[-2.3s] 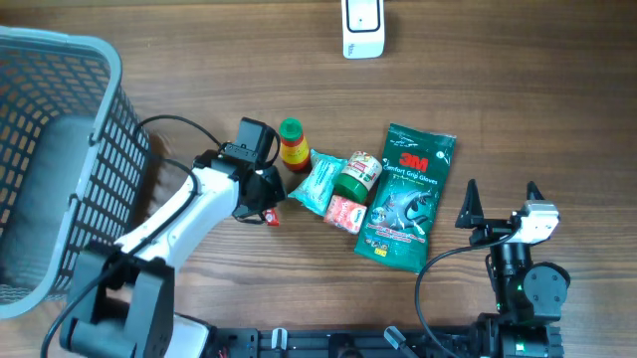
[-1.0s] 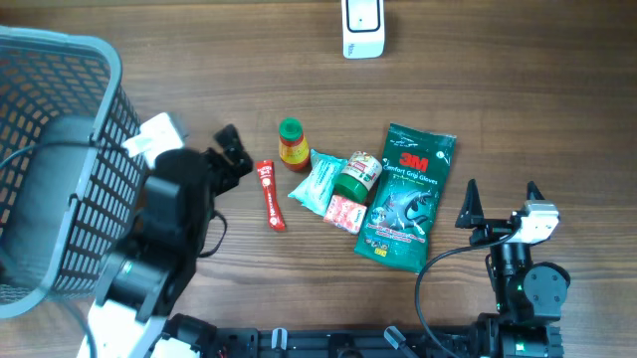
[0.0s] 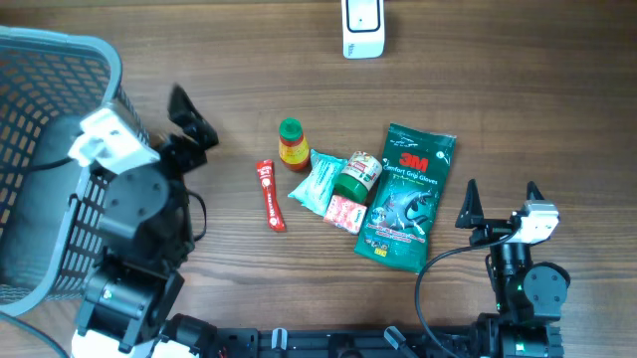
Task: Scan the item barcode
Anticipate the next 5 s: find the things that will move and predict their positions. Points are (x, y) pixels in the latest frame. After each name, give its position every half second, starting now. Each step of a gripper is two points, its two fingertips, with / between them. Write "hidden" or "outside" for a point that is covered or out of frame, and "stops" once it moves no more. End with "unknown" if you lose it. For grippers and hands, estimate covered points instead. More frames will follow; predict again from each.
robot's left gripper: (117, 117)/(174, 85) (49, 75)/(132, 46) outside/(88, 100) outside/(14, 184) outside outside/(22, 291) (78, 281)/(135, 250) (135, 270)/(192, 259) (140, 270)/(197, 261) stops
robot's right gripper: (472, 182)/(526, 184) (472, 182)/(526, 184) (472, 182)/(526, 184) (472, 182)/(526, 184) (472, 182)/(526, 184) (472, 182)/(526, 184) (472, 182)/(526, 184) (446, 190)/(460, 191) (436, 183)/(457, 187) (394, 142)/(432, 160) (350, 156)/(387, 172)

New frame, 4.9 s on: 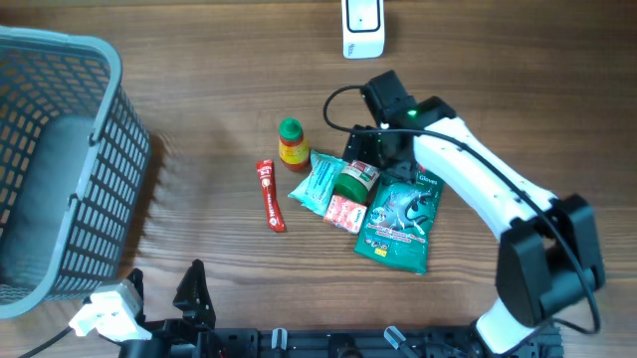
green-lidded jar: (358, 177) (370, 187) (382, 198) (393, 208) (377, 178) (378, 173) (382, 180) (372, 182) (378, 205) (375, 233) (354, 254)
green 3M gloves package: (406, 197) (418, 205) (431, 213) (443, 221) (422, 209) (419, 207) (428, 212) (438, 215) stops
robot's right gripper: (351, 157)/(391, 173) (349, 163)/(378, 176) (375, 183)/(409, 197) (381, 198)/(416, 211) (355, 180)/(384, 193) (354, 148)/(385, 173) (376, 185)/(409, 199) (370, 179)/(394, 188) (363, 198)/(388, 211) (366, 238)/(395, 251) (335, 249)/(366, 262)

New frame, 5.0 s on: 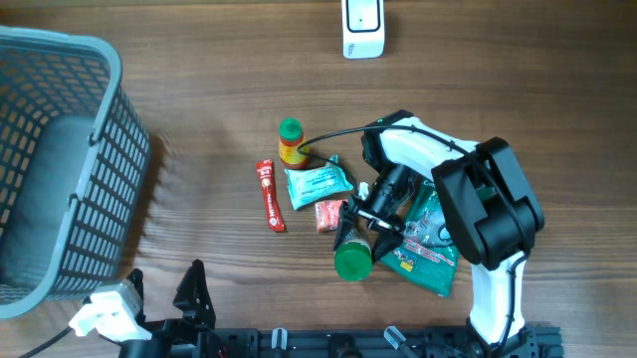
green-lidded jar: (354, 254) (336, 263) (336, 263) (337, 266) (337, 270) (340, 277) (336, 277) (315, 262) (296, 267) (290, 274) (290, 274)
small red and white packet: (334, 215) (334, 215) (334, 215) hidden (334, 215) (334, 215) (334, 214) (334, 210) (336, 200) stops
robot's right gripper: (335, 249)/(366, 262) (337, 237)/(368, 265) (369, 192)/(413, 212) (314, 259)/(366, 270) (316, 280)/(361, 291) (320, 289)/(353, 297) (313, 288)/(345, 302) (305, 281)/(331, 303) (289, 235)/(312, 270) (313, 209)/(337, 235) (350, 171)/(382, 175)

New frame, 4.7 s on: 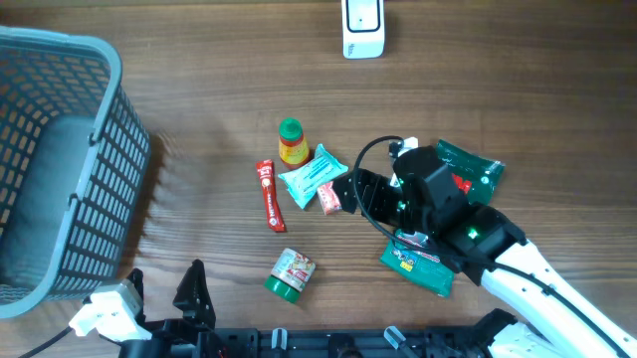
small red and white packet: (336, 195) (336, 195) (340, 195) (357, 209) (374, 254) (375, 254) (372, 223) (381, 128) (369, 60) (361, 14) hidden
robot's right gripper: (336, 184)/(372, 197) (343, 178)/(371, 179) (346, 193)/(347, 193) (374, 220)/(375, 220) (390, 258)/(391, 259) (391, 257)/(392, 258) (389, 227)/(389, 227) (399, 131)/(400, 131) (378, 61)/(379, 61) (375, 2)/(376, 3) outside

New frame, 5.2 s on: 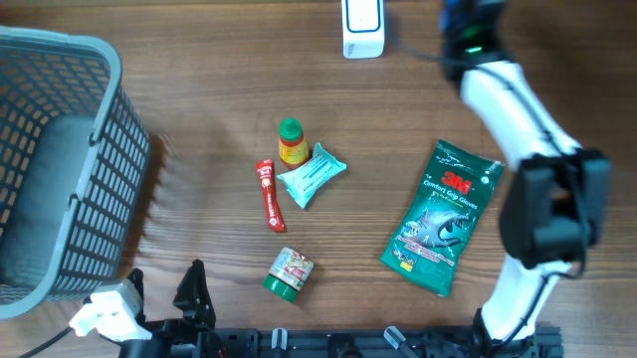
green 3M gloves package: (442, 217) (442, 217) (442, 217) (442, 217) (441, 218) (421, 214) (374, 201) (344, 185) (338, 192) (321, 222) (329, 214)
robot's right gripper: outside outside outside (619, 50)/outside (394, 168)/(440, 185) (418, 199)/(433, 208) (363, 182)/(364, 182) (336, 177)/(336, 177) (331, 179)/(331, 179) (294, 250)/(294, 250) (302, 230)/(302, 231)

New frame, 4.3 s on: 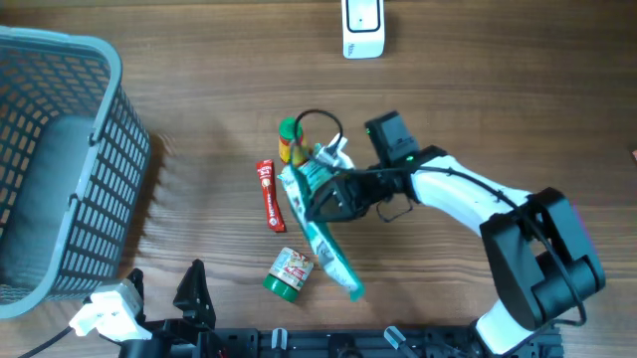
green 3M gloves package: (318, 225) (326, 217) (333, 209) (338, 194) (341, 174) (343, 154) (358, 146) (372, 167) (371, 183) (367, 182) (379, 170)
robot's left gripper: (141, 269)/(198, 261) (141, 269)/(198, 261) (162, 259)/(209, 257) (256, 241)/(259, 226) (242, 213)/(235, 205) (336, 163)/(330, 153) (330, 151)/(330, 151) (345, 177)/(345, 177) (343, 188)/(344, 188) (342, 183)/(342, 183) (332, 185)/(348, 181)
robot's right gripper: (307, 218)/(307, 218) (287, 260)/(288, 260) (315, 217)/(315, 218) (333, 163)/(333, 164) (327, 126)/(327, 128) (332, 124)/(331, 125) (334, 119)/(334, 120) (403, 111)/(407, 134) (429, 129)/(430, 145) (375, 166)/(386, 175) (378, 173)/(378, 173)

